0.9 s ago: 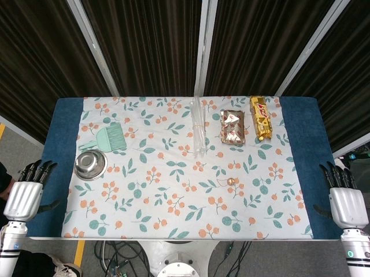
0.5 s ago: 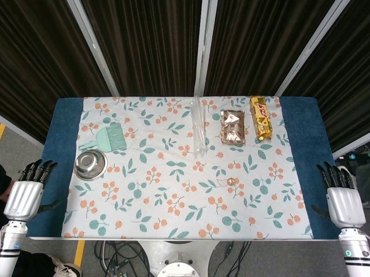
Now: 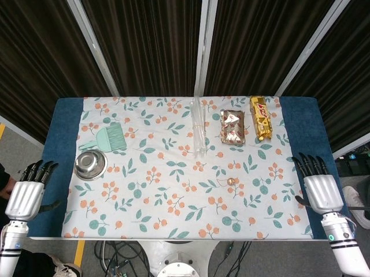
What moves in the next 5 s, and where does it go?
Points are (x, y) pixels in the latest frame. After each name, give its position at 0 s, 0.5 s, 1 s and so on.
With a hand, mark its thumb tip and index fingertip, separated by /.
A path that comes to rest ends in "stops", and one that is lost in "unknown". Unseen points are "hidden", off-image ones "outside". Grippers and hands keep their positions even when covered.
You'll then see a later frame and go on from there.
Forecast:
right robot hand: (295, 196)/(292, 157) (250, 189)/(233, 157) (238, 189)/(220, 160) (234, 186)/(222, 167) (231, 182)/(222, 168) (231, 180)/(224, 171) (230, 179)/(224, 171) (230, 179)/(225, 173) (230, 178)/(225, 172) (230, 174)/(226, 168) (232, 174)/(228, 168)

